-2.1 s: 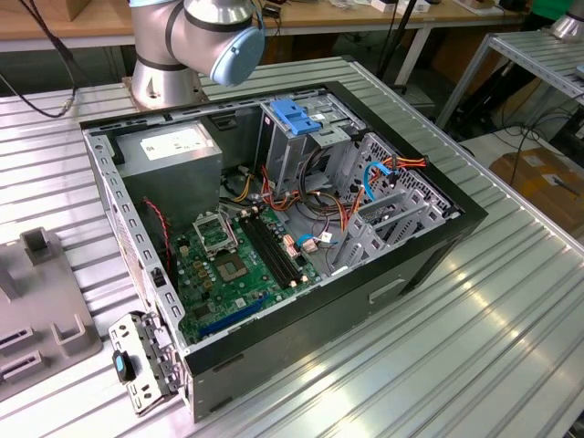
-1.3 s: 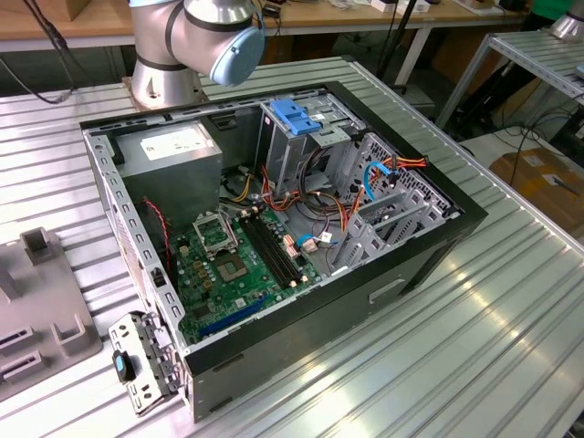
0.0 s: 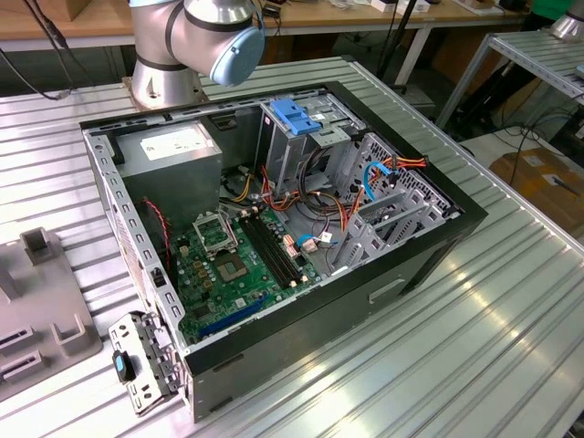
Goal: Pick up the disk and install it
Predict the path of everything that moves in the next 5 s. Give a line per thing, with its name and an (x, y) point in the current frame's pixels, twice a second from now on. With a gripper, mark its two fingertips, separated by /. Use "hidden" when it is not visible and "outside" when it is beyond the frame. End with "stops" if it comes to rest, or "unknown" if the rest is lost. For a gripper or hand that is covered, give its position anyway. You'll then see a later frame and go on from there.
hard disk in blue caddy: hidden hidden hidden hidden hidden hidden hidden hidden (1, 150) (3, 137) (4, 127)

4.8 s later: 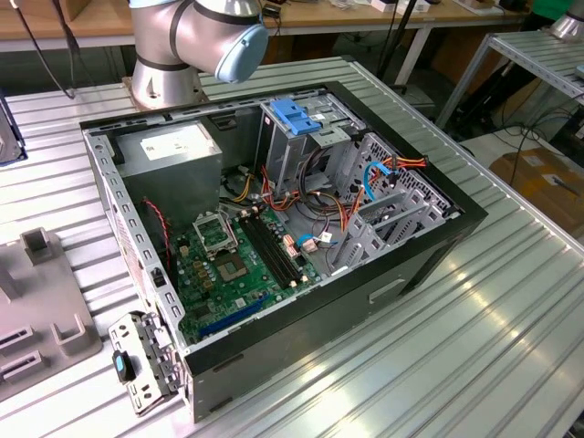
hard disk in blue caddy: (5, 128) (4, 125) (4, 119) (6, 109) (8, 99) (10, 89) (12, 78) (33, 77) (53, 76) (73, 74) (88, 72)
gripper: outside outside outside outside outside outside outside (3, 25)/(10, 39) (31, 24)/(39, 37) (54, 22)/(63, 35) (75, 21)/(84, 34)

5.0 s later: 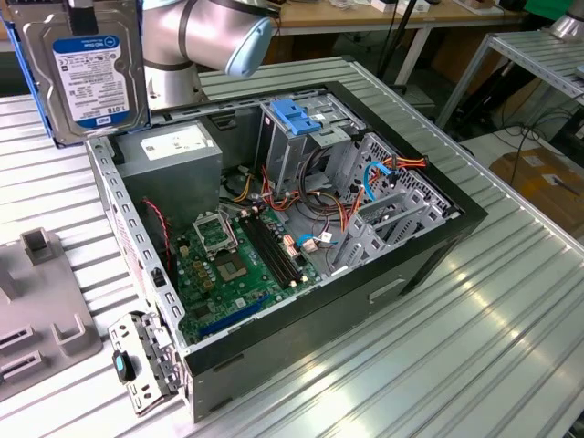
hard disk in blue caddy: (88, 72) (110, 69) (133, 66) (153, 64) (172, 62) (191, 60) (210, 58) (231, 56) (247, 54) (259, 53) (269, 52)
gripper: (75, 21)/(84, 34) (101, 19)/(110, 32) (124, 18)/(134, 30) (145, 17)/(155, 29) (166, 16)/(176, 27) (188, 15)/(199, 26) (212, 14)/(224, 24) (231, 13)/(242, 23) (247, 12)/(258, 22) (259, 11)/(270, 21) (270, 11)/(282, 20)

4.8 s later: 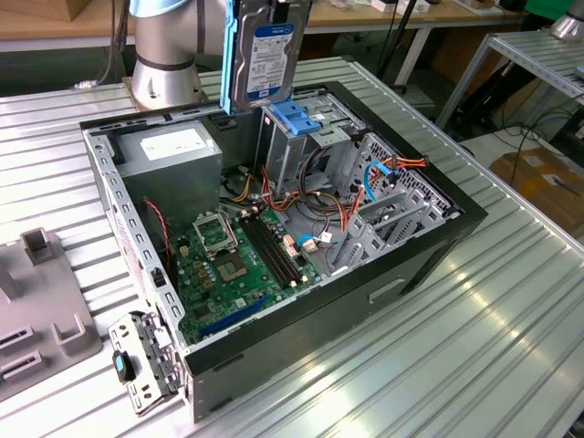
hard disk in blue caddy: (266, 52) (274, 51) (281, 51) (282, 51) (283, 51) (284, 51) (286, 51) stops
gripper: (267, 11)/(278, 21) (276, 10)/(287, 20) (283, 10)/(294, 20) (285, 10)/(297, 19) (285, 10)/(297, 19) (286, 10)/(297, 19) (289, 10)/(301, 19) stops

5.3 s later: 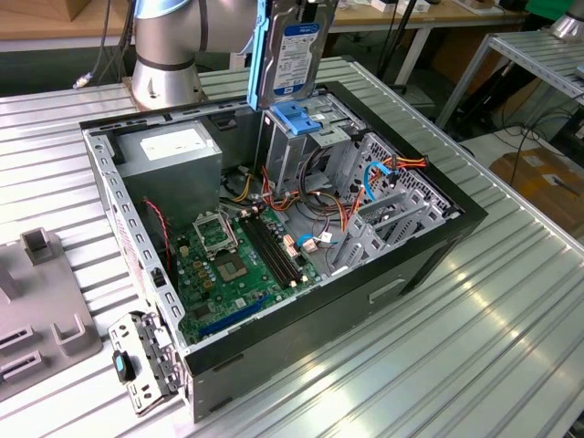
hard disk in blue caddy: (290, 50) (291, 51) (292, 51) (292, 51) (293, 51) (294, 51) (294, 51) (296, 51) (299, 51) (304, 51) (310, 51)
gripper: (293, 10)/(305, 20) (294, 10)/(306, 20) (295, 11)/(307, 20) (296, 11)/(308, 20) (297, 11)/(309, 20) (297, 11)/(309, 20) (298, 11)/(310, 20) (299, 11)/(311, 21) (302, 12)/(314, 21) (313, 11)/(325, 21) (313, 11)/(326, 21)

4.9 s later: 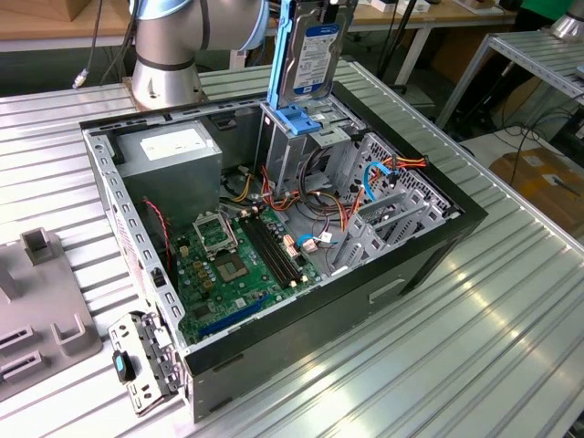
hard disk in blue caddy: (309, 51) (310, 51) (311, 52) (312, 52) (315, 55) (318, 58) (318, 58) (318, 58) (320, 59) (323, 61) (327, 66)
gripper: (313, 11)/(325, 21) (314, 11)/(326, 21) (314, 12)/(326, 21) (316, 13)/(328, 22) (318, 15)/(331, 24) (321, 17)/(333, 27) (321, 18)/(334, 27) (321, 18)/(334, 27) (323, 19)/(335, 28) (326, 21)/(339, 31) (330, 24)/(342, 34)

